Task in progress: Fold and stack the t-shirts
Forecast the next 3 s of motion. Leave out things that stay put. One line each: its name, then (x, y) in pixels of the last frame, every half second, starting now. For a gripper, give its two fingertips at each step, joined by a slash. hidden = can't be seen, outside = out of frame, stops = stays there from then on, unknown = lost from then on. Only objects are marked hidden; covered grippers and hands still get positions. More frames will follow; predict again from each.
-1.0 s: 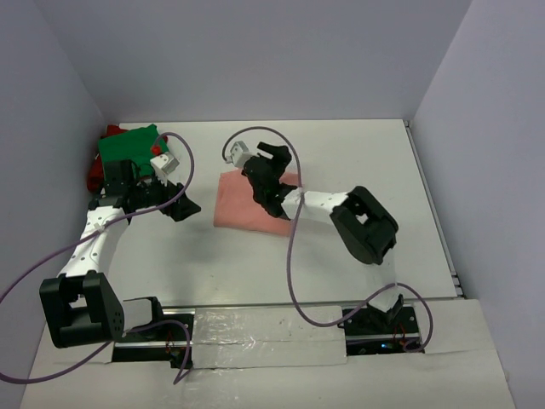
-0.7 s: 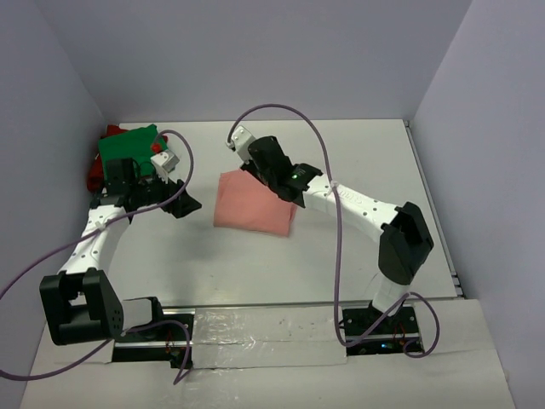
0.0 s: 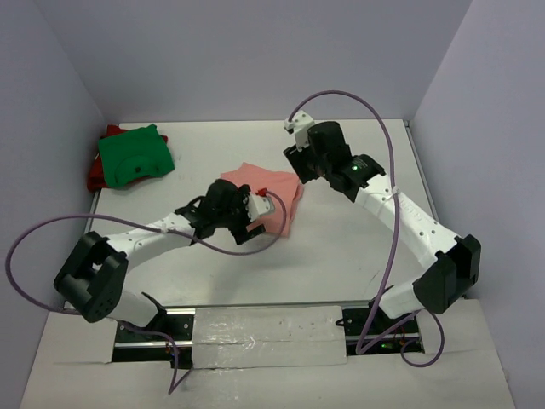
folded pink t-shirt: (260, 199) (259, 193) (259, 185) (244, 178) (204, 183) (177, 204) (148, 206)
robot's left gripper: (247, 207)/(256, 232) (251, 208)/(256, 234) (265, 208)/(265, 209) (246, 196)/(246, 197) (202, 204)/(203, 206) (179, 226)/(180, 227) (144, 226)/(146, 228)
robot's right gripper: (297, 168)/(312, 157) (307, 166)/(323, 156) (315, 161)/(332, 152) (335, 150)/(353, 142) stops

